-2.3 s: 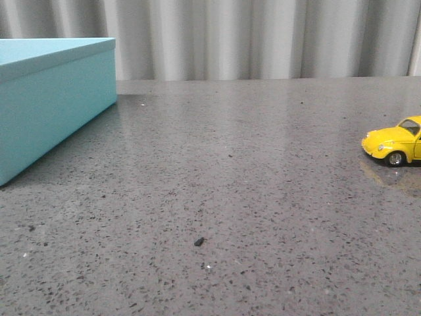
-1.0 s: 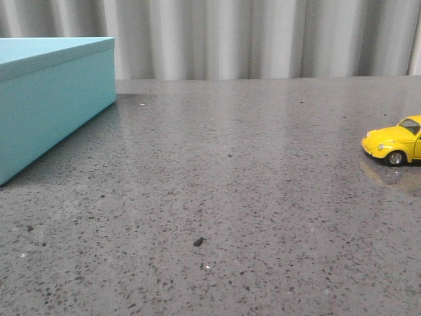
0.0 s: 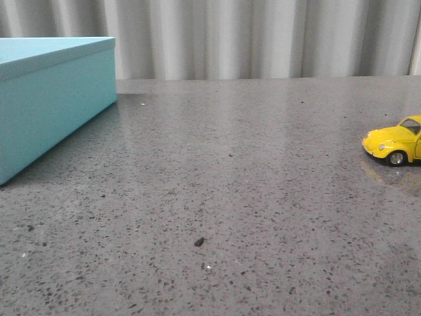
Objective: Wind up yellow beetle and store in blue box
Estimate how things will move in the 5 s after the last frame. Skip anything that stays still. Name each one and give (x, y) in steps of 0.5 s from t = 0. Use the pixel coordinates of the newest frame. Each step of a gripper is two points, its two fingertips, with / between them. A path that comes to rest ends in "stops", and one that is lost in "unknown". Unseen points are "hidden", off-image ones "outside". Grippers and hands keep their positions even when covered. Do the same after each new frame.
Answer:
yellow toy beetle car: (404, 142) (404, 142) (404, 142) (404, 141) (401, 141) (400, 140) (398, 139) (402, 139) (413, 139) (369, 138) (247, 139)
right gripper: outside outside (418, 101)/(420, 101) (418, 106)/(420, 106) (418, 114)/(420, 114) (417, 113)/(420, 113) (415, 113)/(420, 114) (415, 113)/(420, 114) outside outside outside

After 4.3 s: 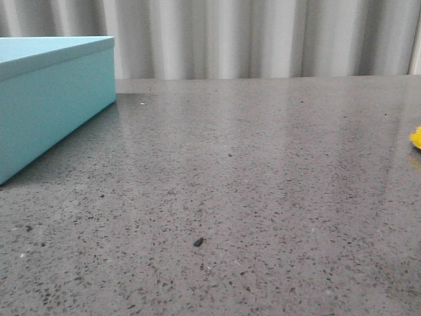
yellow toy beetle car: (418, 138) (296, 139) (174, 139) (101, 139) (101, 139) (101, 139) (102, 139) (104, 140) (123, 84) hidden hidden
left gripper: outside outside outside outside (80, 128)/(91, 91) (79, 128)/(89, 92) (85, 136)/(95, 105) (98, 150)/(108, 124) (126, 98)/(131, 78) outside outside

